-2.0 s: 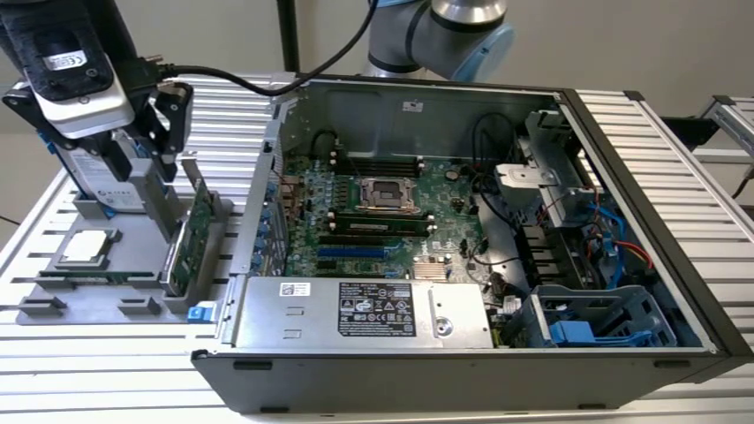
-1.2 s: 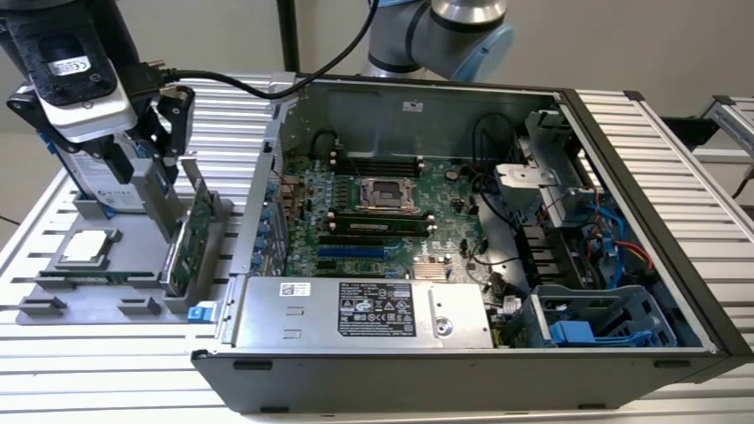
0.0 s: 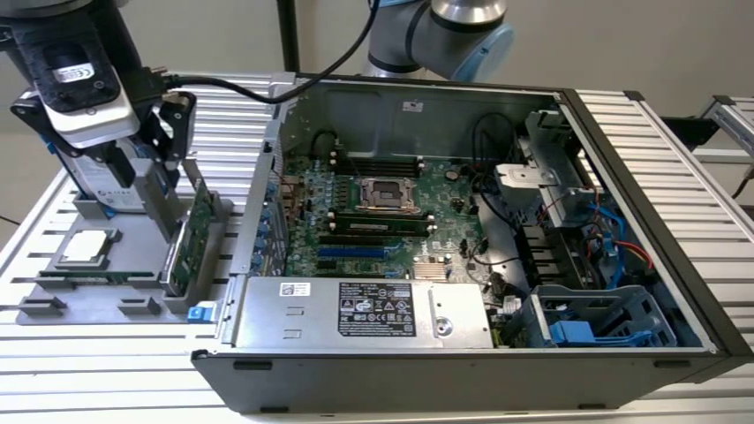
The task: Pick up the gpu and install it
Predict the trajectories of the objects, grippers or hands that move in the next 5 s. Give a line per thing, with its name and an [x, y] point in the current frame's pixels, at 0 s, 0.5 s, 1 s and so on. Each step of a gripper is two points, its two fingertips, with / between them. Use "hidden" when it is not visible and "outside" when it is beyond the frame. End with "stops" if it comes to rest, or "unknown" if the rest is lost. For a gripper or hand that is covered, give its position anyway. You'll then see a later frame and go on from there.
gripper: [194, 176]/[105, 175] [195, 179]/[107, 178] [195, 181]/[107, 180] [195, 183]/[108, 183] [195, 186]/[108, 186] [195, 187]/[109, 187] [195, 189]/[110, 189] [195, 191]/[111, 192] [196, 194]/[112, 194] stops

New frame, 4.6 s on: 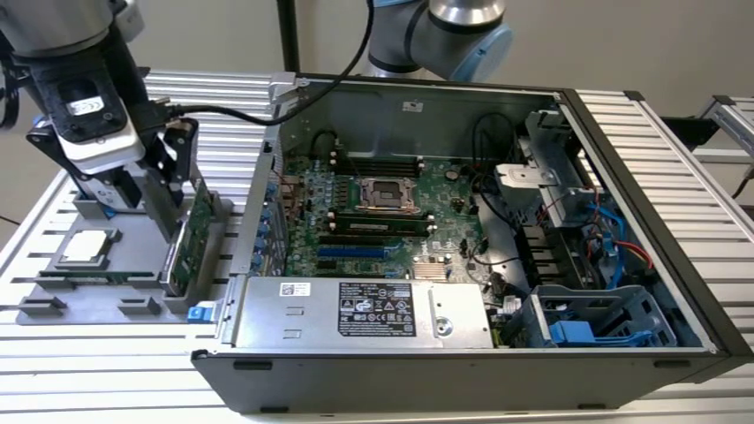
gripper: [197, 196]/[113, 197] [198, 199]/[114, 199] [197, 200]/[114, 200] [198, 202]/[116, 203] [199, 205]/[118, 205] [200, 206]/[119, 207] [202, 205]/[123, 205] [204, 203]/[126, 203] [206, 201]/[129, 201] [209, 202]/[133, 202] [211, 203]/[137, 204]

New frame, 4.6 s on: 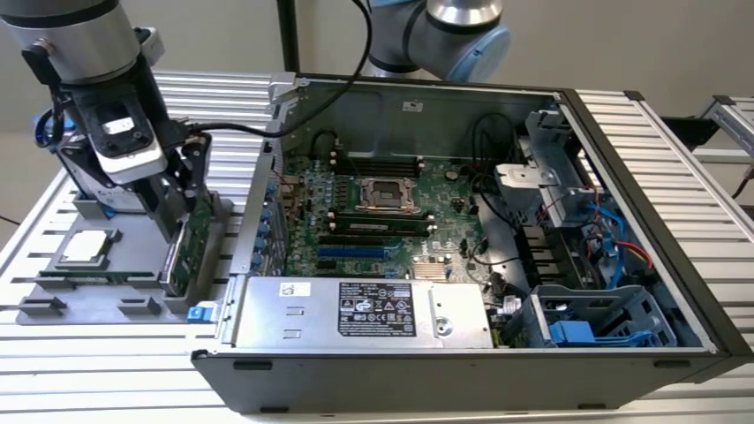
gripper: [209, 202]/[134, 202] [212, 204]/[138, 204] [213, 205]/[141, 206] [215, 208]/[143, 209] [216, 211]/[145, 212] [218, 214]/[147, 215] [219, 217]/[149, 218] [220, 220]/[151, 221] [221, 222]/[153, 223] stops

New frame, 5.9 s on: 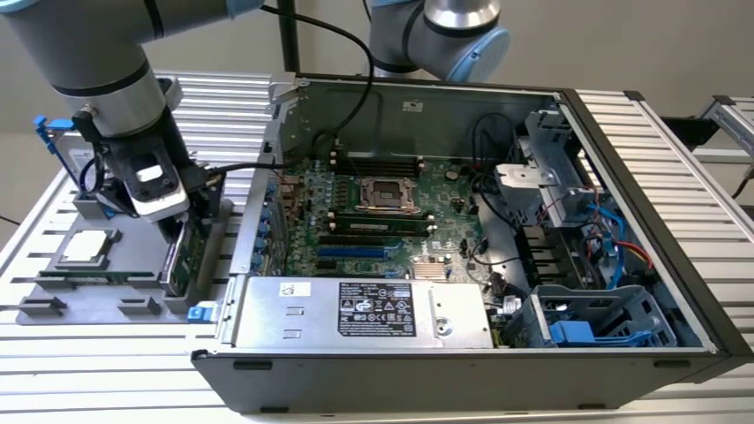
gripper: [223, 228]/[156, 229] [224, 228]/[156, 229] [224, 228]/[156, 229] [224, 228]/[156, 229] [224, 228]/[156, 229] [224, 228]/[156, 229] [224, 228]/[156, 229] [220, 229]/[160, 230] [194, 235]/[194, 235] stops

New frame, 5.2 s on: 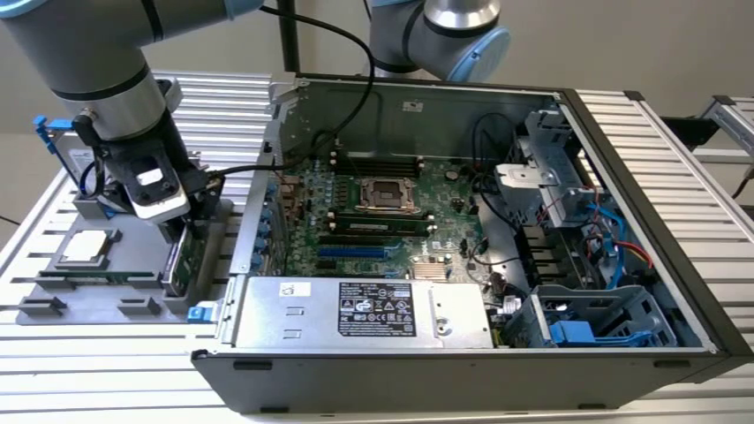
gripper: [194, 235]/[194, 235] [193, 235]/[193, 235] [193, 235]/[193, 235] [193, 234]/[193, 234] [192, 231]/[192, 231] [191, 229]/[191, 229] [190, 228]/[190, 228] [190, 227]/[190, 227] [189, 226]/[189, 226] stops

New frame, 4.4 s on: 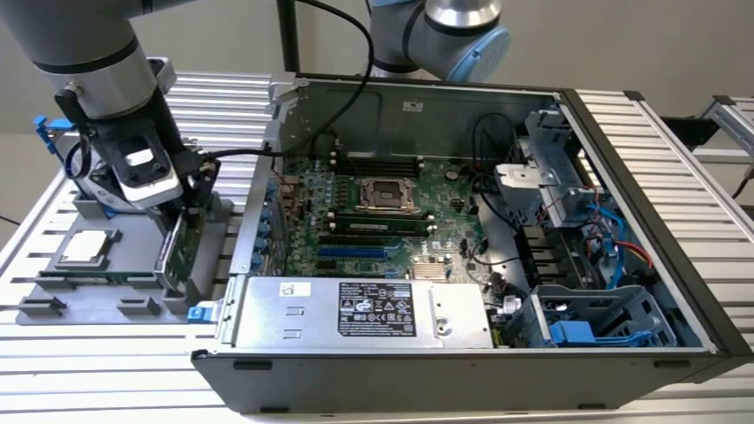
green graphics card: [181, 233] [180, 232] [179, 230] [178, 229] [177, 226] [175, 224] [173, 221] [172, 220] [171, 218] stops
gripper: [188, 224]/[188, 224] [187, 222]/[187, 222] [186, 219]/[186, 219] [185, 217]/[185, 217] [184, 215]/[184, 215] [183, 212]/[183, 212] [181, 209]/[181, 209] [180, 205]/[180, 205] stops

